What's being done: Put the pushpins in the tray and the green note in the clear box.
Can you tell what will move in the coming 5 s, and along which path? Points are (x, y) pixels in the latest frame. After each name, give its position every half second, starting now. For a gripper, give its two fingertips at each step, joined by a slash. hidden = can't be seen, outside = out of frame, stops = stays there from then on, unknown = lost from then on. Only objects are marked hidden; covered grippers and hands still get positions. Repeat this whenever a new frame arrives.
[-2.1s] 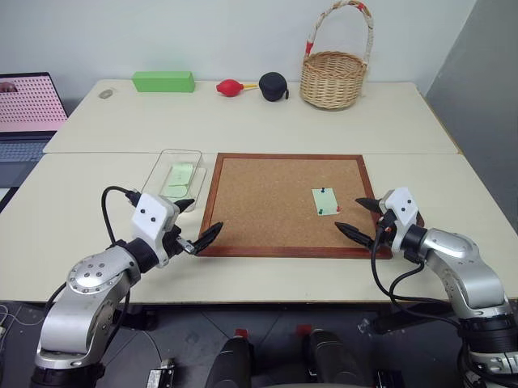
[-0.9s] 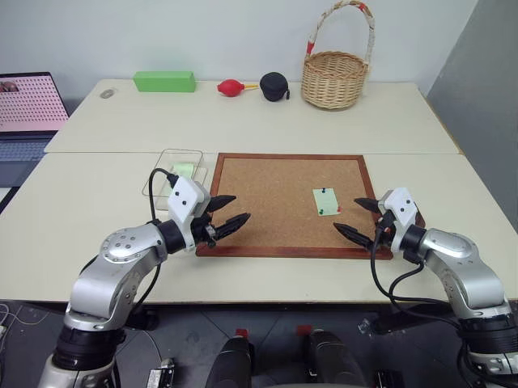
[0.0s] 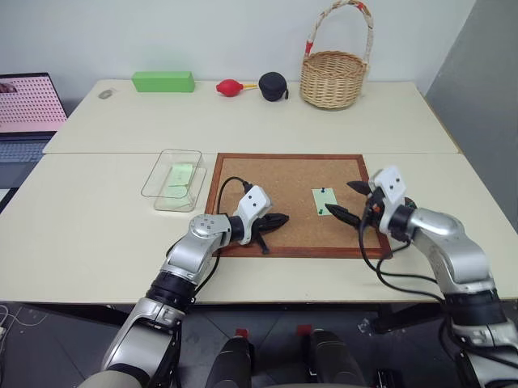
dark teal pushpin: (323, 190) (323, 190) (323, 190) (343, 196) (368, 202) (393, 209) hidden hidden hidden hidden hidden
right gripper: (346, 183)/(325, 205) (335, 176)/(315, 193) (324, 187)/(320, 191) (343, 193)/(340, 196) (368, 200)/(365, 203) (393, 207)/(391, 210) (400, 200)/(391, 209) (396, 194)/(380, 207) (351, 199)/(338, 210) (337, 203)/(333, 208) (338, 199)/(337, 202)

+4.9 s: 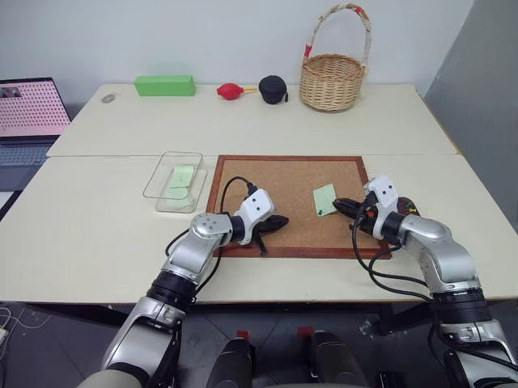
green paper note: (325, 200) (324, 202) (324, 202) (324, 202) (324, 202) (324, 202) (324, 202) (323, 198) (318, 193) (313, 188) (307, 184)
red pushpin: (336, 204) (357, 194) (391, 213) hidden hidden (386, 213) (386, 213) hidden hidden hidden hidden
green pushpin: (321, 212) (321, 212) (321, 212) (321, 212) (321, 212) (321, 212) (321, 212) (321, 198) (316, 193) (311, 188) (308, 184)
left gripper: (289, 218)/(289, 220) (290, 218)/(290, 220) (288, 218)/(288, 220) (289, 218)/(289, 220) (290, 218)/(290, 220) (288, 218)/(288, 220) (288, 218)/(288, 220) (288, 218)/(288, 220) (294, 205)/(299, 213) (300, 192)/(310, 206) (303, 183)/(318, 199)
right gripper: (334, 201)/(333, 204) (355, 192)/(354, 193) (385, 209)/(382, 213) (362, 204)/(352, 213) (339, 198)/(323, 213) (327, 200)/(315, 213) (316, 209)/(315, 212) (318, 196)/(316, 198) (313, 191)/(312, 193) (309, 186)/(308, 188) (305, 182)/(303, 184)

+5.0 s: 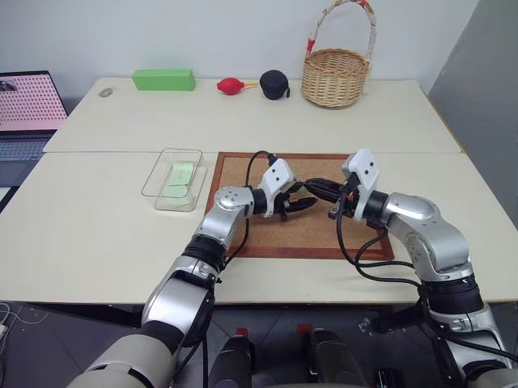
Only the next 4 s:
green paper note: (307, 184) (306, 189) (307, 193) (303, 196) (303, 195) (303, 195) (275, 162) (164, 152) (177, 174)
green pushpin: (308, 184) (308, 183) (314, 179) (397, 196) (403, 218) hidden hidden hidden hidden
left gripper: (303, 183)/(318, 199) (307, 191)/(314, 199) (309, 198)/(310, 200) (303, 200)/(304, 201) (302, 199)/(303, 200) (302, 199)/(303, 200) (274, 167)/(274, 169) (168, 154)/(170, 156) (159, 165)/(171, 171)
right gripper: (305, 182)/(303, 184) (306, 181)/(305, 183) (312, 177)/(311, 179) (395, 193)/(393, 196) (402, 216)/(401, 218) (400, 203)/(386, 216) (370, 171)/(361, 188) (295, 171)/(290, 190) (286, 174)/(281, 195)

